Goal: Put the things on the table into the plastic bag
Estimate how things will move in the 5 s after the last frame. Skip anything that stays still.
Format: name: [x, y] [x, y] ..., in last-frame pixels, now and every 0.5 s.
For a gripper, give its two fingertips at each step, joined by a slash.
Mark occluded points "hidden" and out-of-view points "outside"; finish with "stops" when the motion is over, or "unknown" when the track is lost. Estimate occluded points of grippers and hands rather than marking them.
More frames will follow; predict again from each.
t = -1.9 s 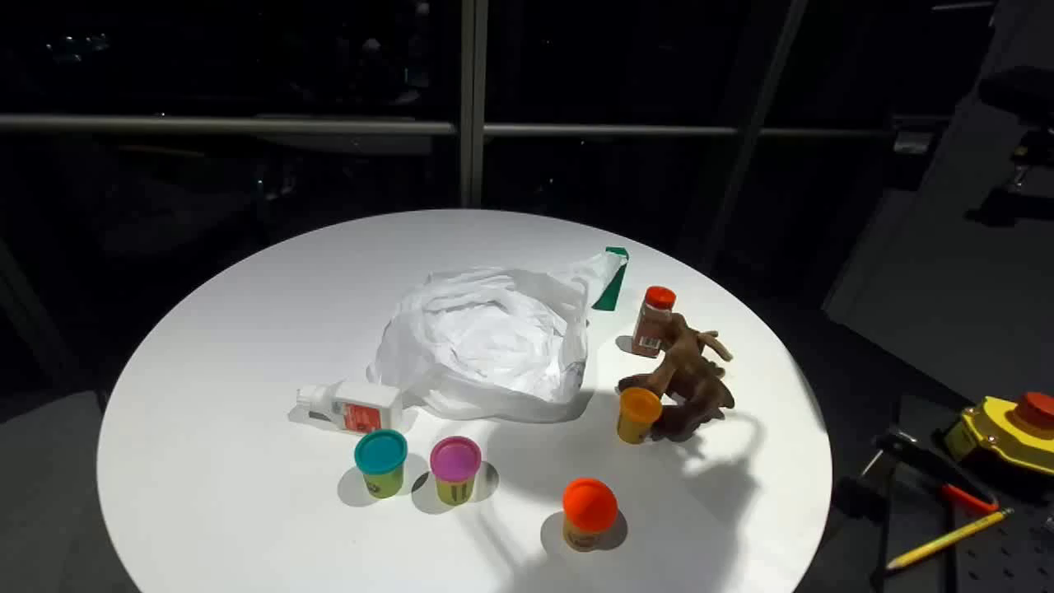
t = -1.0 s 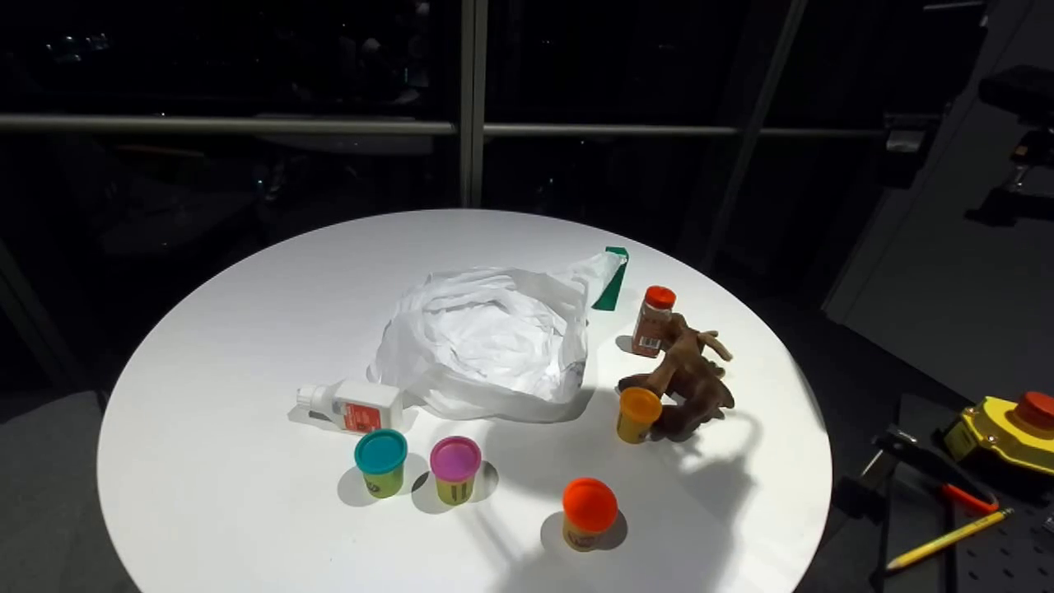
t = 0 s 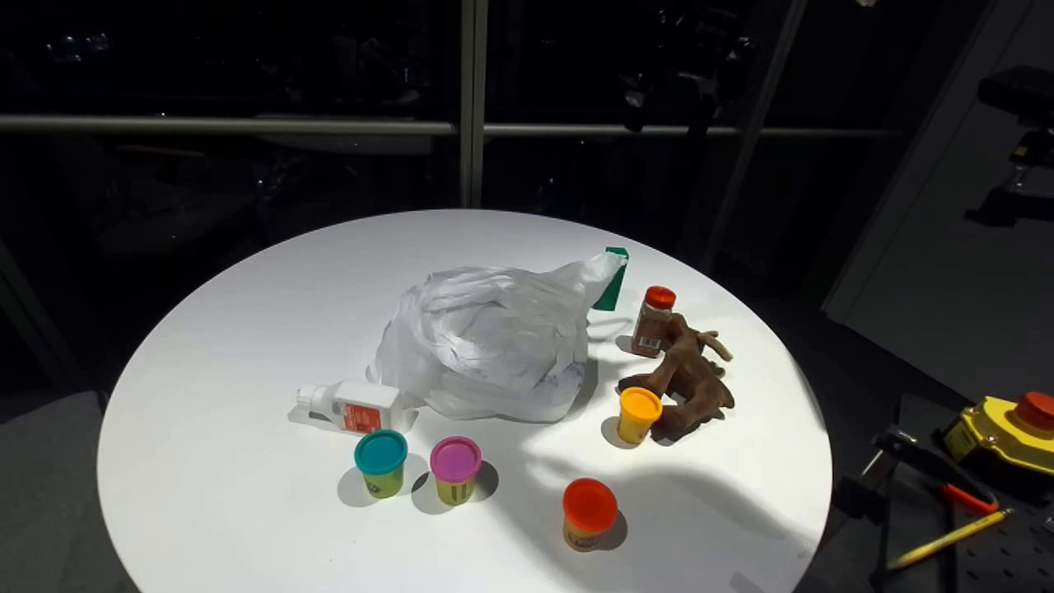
green box: [611, 278] [611, 278] [611, 278] [611, 278] [611, 278] [611, 278] [611, 278] [611, 278] [609, 239] [607, 191] [570, 192]
gripper: [694, 138]/[637, 132] [668, 183]/[610, 175] [651, 213]/[596, 205] [647, 234]/[596, 225] [649, 244]/[599, 237] [646, 262]/[596, 254] [644, 262]/[599, 254] [628, 263]/[609, 260] [636, 240]/[618, 236] [657, 149]/[636, 146] [590, 157]/[563, 156]

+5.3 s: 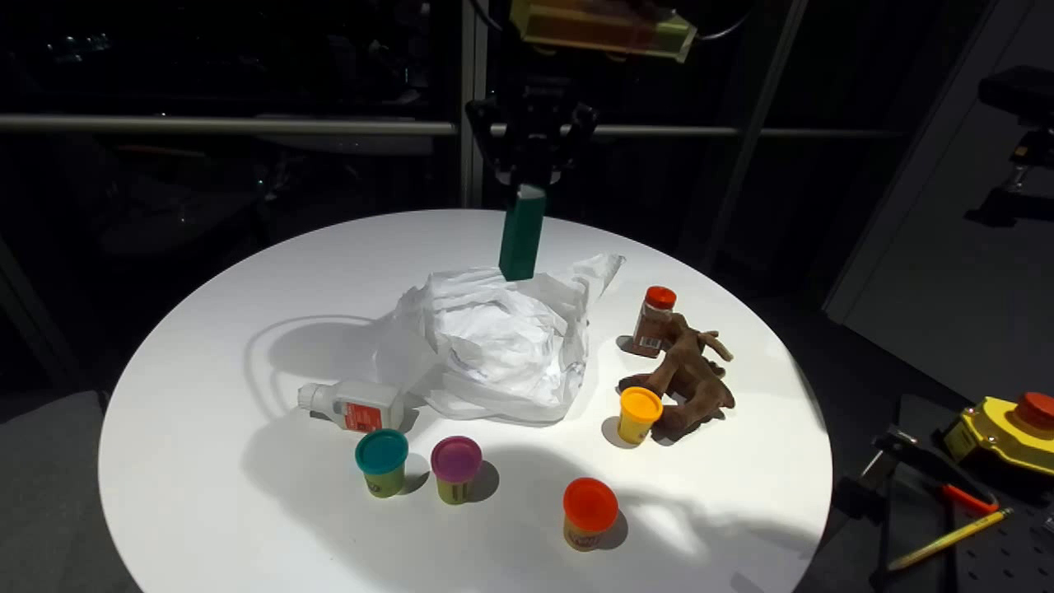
green box: [522, 232] [490, 297] [476, 305] [469, 306] stops
gripper: [540, 201]/[513, 203] [502, 276]/[478, 279] [487, 284]/[465, 288] [487, 286]/[451, 294] [516, 226]/[454, 232] [623, 210]/[560, 200] [716, 285]/[651, 264] [742, 318]/[676, 296] [726, 306]/[664, 288] [702, 302]/[643, 291] [688, 304]/[632, 295]

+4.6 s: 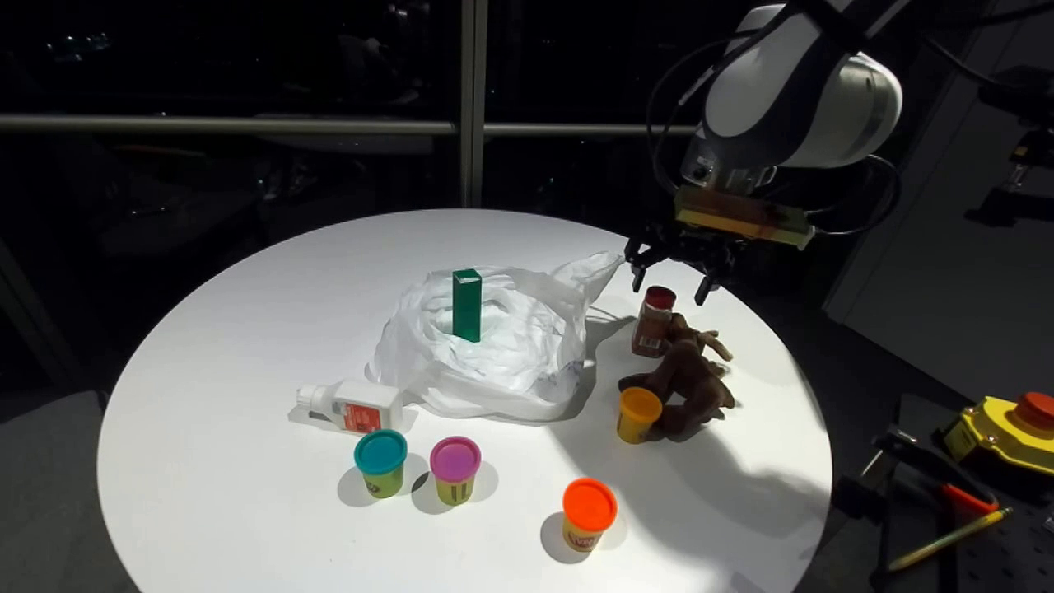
spice jar with red lid: [654, 321] [654, 321] [671, 305] [688, 288] [687, 270] [631, 251] [579, 237] [550, 258] [521, 279] [502, 294] [500, 303]
gripper: [697, 302]/[639, 291] [687, 305]/[632, 296] [671, 312]/[639, 307] [688, 309]/[659, 304] [724, 240]/[694, 235] [681, 175]/[646, 173] [593, 219]/[557, 222] [554, 271]/[522, 277] [525, 272]/[496, 278] [514, 282]/[486, 286] [515, 281]/[484, 285]

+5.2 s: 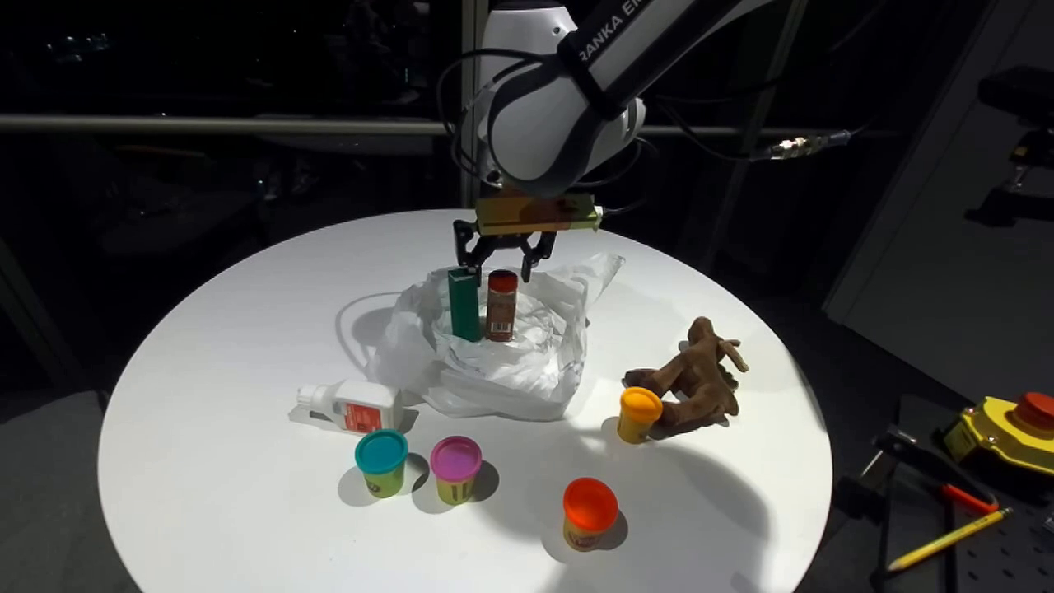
brown plush moose: [690, 379] [690, 379] [690, 379] [690, 379] [690, 379] [690, 379] [690, 379] [690, 377] [695, 363] [707, 332] [720, 301]
gripper: [523, 279]/[480, 283] [525, 259]/[469, 263] [566, 218]/[502, 212] [687, 286]/[618, 270] [797, 376]/[721, 355] [782, 371]/[711, 347] [751, 378]/[685, 358] [741, 379]/[684, 365] [709, 367]/[688, 361] [714, 339]/[709, 338] [730, 284]/[726, 284]

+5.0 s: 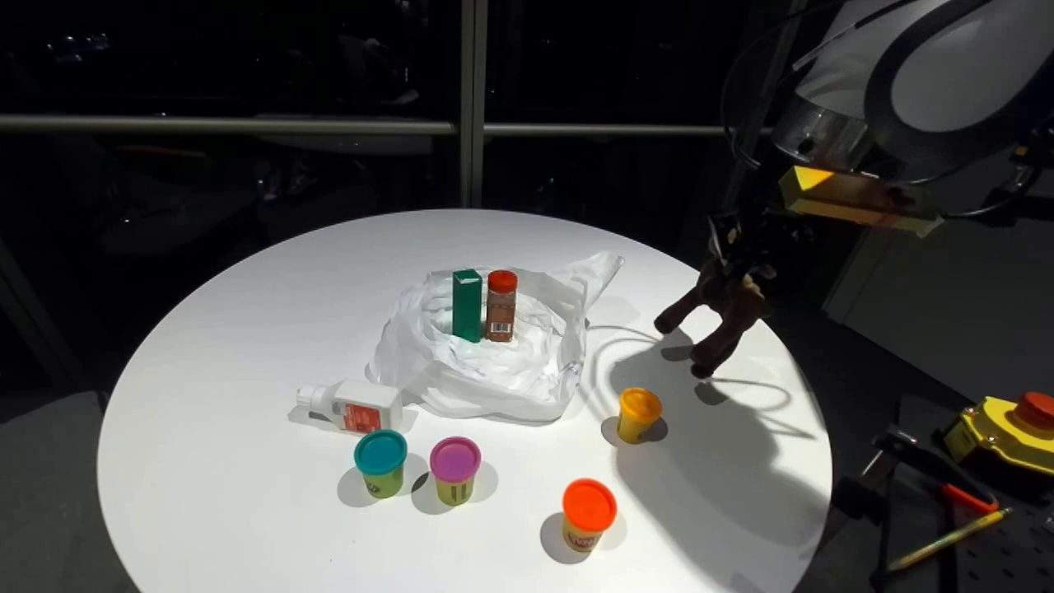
brown plush moose: [720, 301] [659, 271] [589, 241] [552, 254] [542, 276] [544, 292] [546, 309] [549, 318] stops
gripper: [730, 284]/[726, 284] [669, 257]/[665, 257] [601, 219]/[596, 219] [559, 239]/[555, 240] [544, 260]/[540, 261] [546, 282]/[542, 283] [547, 294]/[543, 296] [557, 291]/[526, 306] [573, 291]/[523, 315] [645, 321]/[585, 336] [681, 366]/[616, 370]

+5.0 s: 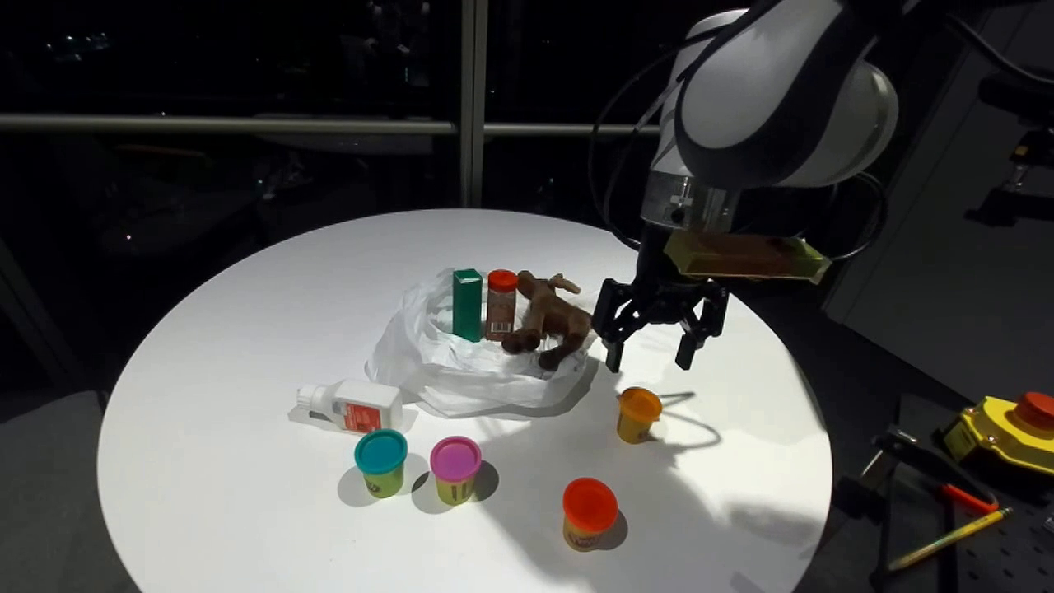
yellow play-doh tub with light orange lid: [637, 415] [637, 415] [637, 415] [640, 413] [642, 410] [633, 362] [570, 312] [536, 323] [506, 345] [496, 354] [494, 356]
gripper: [681, 366]/[616, 370] [689, 409]/[623, 415] [678, 414]/[616, 420] [668, 421]/[622, 426] [657, 416]/[625, 419] [651, 371]/[619, 377] [586, 314]/[552, 321] [548, 323]/[515, 329] [521, 353]/[490, 360] [511, 363]/[481, 370] [522, 344]/[462, 357]

